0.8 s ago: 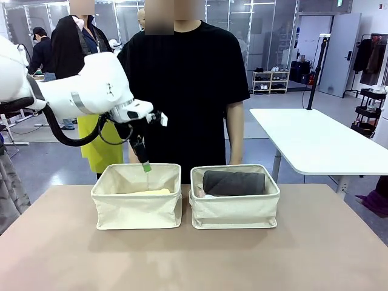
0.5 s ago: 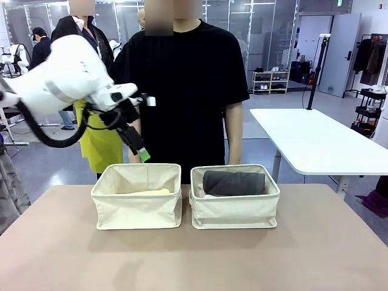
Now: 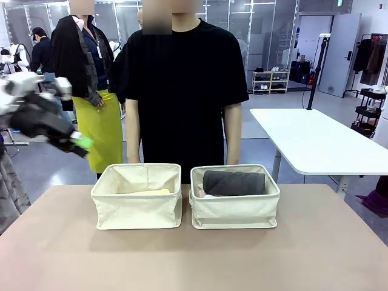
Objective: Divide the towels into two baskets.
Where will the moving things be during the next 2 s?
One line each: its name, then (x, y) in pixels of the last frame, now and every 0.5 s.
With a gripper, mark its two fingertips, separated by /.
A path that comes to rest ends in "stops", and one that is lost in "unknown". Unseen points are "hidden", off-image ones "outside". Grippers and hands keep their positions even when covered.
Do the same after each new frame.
robot's left gripper: (90, 146)/(88, 154) outside/(12, 172) outside stops

